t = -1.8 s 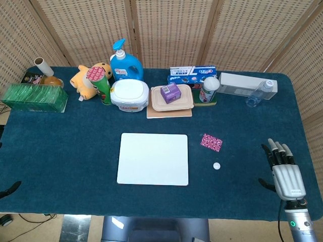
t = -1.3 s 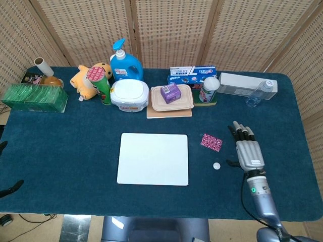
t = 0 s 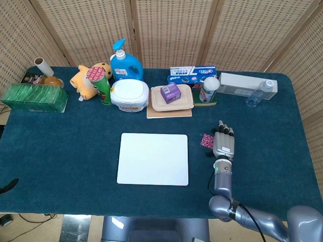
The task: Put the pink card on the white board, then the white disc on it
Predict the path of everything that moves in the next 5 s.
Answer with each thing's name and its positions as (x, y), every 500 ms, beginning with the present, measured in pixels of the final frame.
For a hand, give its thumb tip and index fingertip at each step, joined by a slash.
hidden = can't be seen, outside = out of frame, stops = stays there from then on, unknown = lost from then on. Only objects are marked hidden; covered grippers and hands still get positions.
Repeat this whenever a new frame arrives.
pink patterned card: (211, 143) (211, 143) (211, 143) (211, 143) (210, 144) (210, 144) (202, 145) (183, 150) (167, 155) (158, 158) (158, 156)
left robot hand: (18, 179)/(0, 140) (19, 179)/(1, 140) (21, 179)/(3, 140) (22, 179)/(5, 140) (22, 179)/(6, 140) (23, 179)/(6, 140) (24, 179)/(7, 140) (24, 179)/(8, 140) (23, 178)/(7, 140) (22, 178)/(5, 140) (21, 179)/(4, 140)
right robot hand: (206, 154)/(213, 130) (207, 153)/(213, 132) (208, 153)/(214, 134) (209, 153)/(215, 136) (210, 153)/(216, 137) (210, 152)/(215, 138) (202, 153)/(208, 138) (184, 158)/(188, 143) (168, 163)/(170, 148) (160, 166)/(161, 148) (161, 164)/(161, 135)

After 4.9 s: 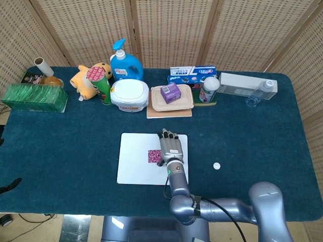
small white disc: (217, 166) (217, 166) hidden hidden (217, 166) (217, 166) (217, 166) (217, 166) (217, 166) (217, 166) (207, 164)
left robot hand: (21, 178)/(4, 140) (22, 179)/(4, 140) (24, 179)/(8, 140) (27, 179)/(13, 140) stops
right robot hand: (158, 164)/(158, 135) (173, 165)/(170, 139) (194, 169)/(188, 147) (213, 171)/(207, 152) (221, 173)/(214, 154) (221, 173)/(215, 156) (219, 172)/(215, 156) (219, 171)/(216, 159) (218, 171)/(216, 161) (218, 171)/(216, 161) (209, 169)/(206, 160)

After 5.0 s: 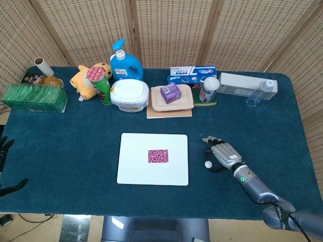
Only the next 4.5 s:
small white disc: (208, 164) (182, 163) (162, 160) (155, 158) (152, 158) stops
left robot hand: (28, 179)/(14, 140) (27, 179)/(12, 140) (23, 178)/(7, 139) (21, 179)/(4, 139) (22, 179)/(4, 140) (21, 179)/(3, 139) (21, 179)/(3, 140) (23, 180)/(6, 141) (27, 183)/(15, 144) (26, 186)/(12, 147)
right robot hand: (210, 169)/(207, 160) (183, 168)/(181, 158) (162, 165)/(161, 156) (155, 162)/(154, 153) (152, 162)/(151, 153) (152, 161)/(151, 151) (157, 158)/(154, 144) (181, 150)/(177, 128) (223, 143)/(225, 111) (254, 165)/(265, 130)

